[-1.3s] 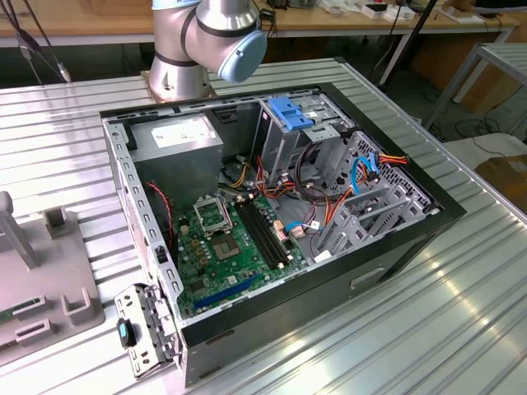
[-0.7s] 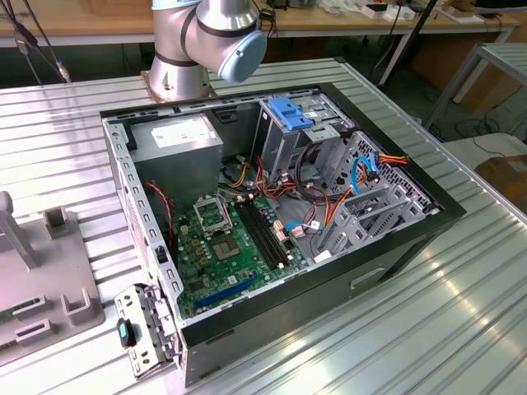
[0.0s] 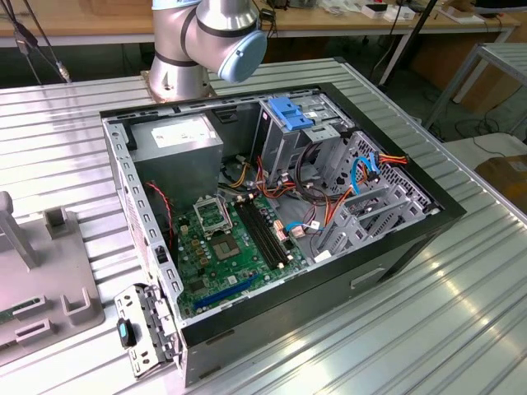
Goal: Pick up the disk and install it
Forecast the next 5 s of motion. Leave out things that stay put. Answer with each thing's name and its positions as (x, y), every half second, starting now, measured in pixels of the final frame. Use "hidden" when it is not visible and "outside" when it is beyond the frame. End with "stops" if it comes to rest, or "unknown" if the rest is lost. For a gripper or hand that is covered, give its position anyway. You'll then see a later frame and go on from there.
hard disk in blue caddy: hidden hidden hidden hidden hidden hidden (2, 125) (5, 116) (7, 107) (9, 99) (10, 93)

